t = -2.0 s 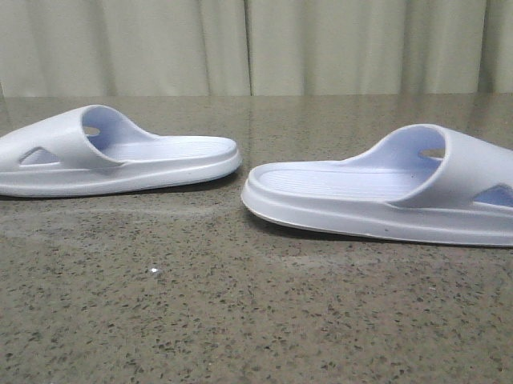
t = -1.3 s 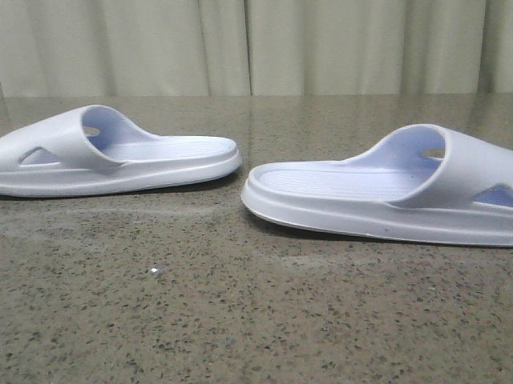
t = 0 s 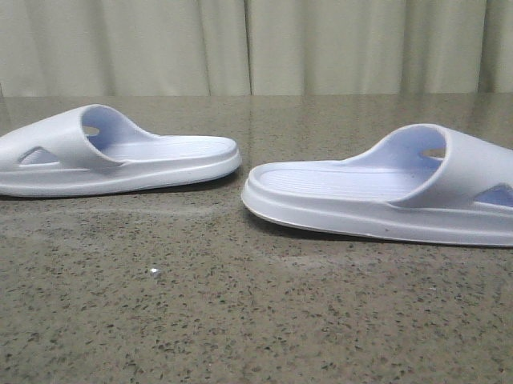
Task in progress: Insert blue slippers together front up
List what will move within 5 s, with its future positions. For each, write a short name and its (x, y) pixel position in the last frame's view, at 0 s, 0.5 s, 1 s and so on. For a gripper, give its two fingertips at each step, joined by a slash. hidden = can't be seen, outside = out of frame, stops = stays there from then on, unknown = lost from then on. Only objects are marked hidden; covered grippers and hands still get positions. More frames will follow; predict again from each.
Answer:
pale blue slipper: (106, 157) (106, 157) (106, 157) (106, 157) (106, 157) (106, 157) (106, 157) (106, 157) (107, 141) (108, 105) (110, 68)
left gripper: outside outside outside outside outside outside outside (18, 114)/(0, 162) (18, 126)/(0, 164) outside outside

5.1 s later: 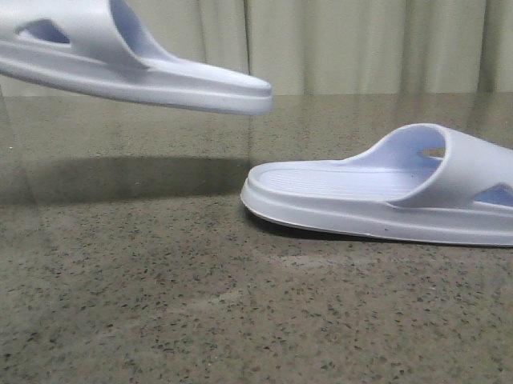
pale blue slipper: (111, 62) (125, 43) (139, 24) (146, 17) (149, 17) (150, 17) (150, 16) (165, 12) (218, 4) (296, 2) (325, 4)

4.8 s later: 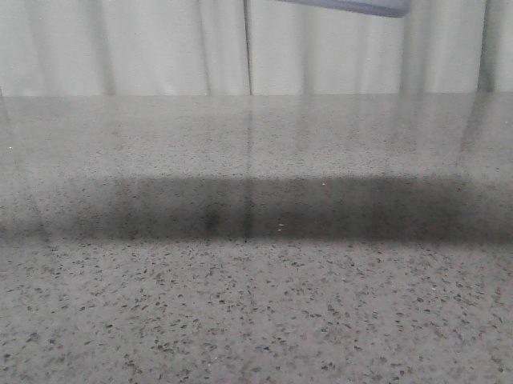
pale blue slipper: (337, 2) (309, 8) (297, 10) (348, 5) (323, 34) (246, 86) (185, 131) (185, 145) (186, 156) stops
pale blue slipper: hidden hidden hidden hidden hidden hidden (308, 104) (306, 113) (301, 117) stops
left gripper: outside outside outside outside outside outside (87, 85)/(68, 110) (86, 88)/(58, 130) (65, 99)/(25, 144) outside outside

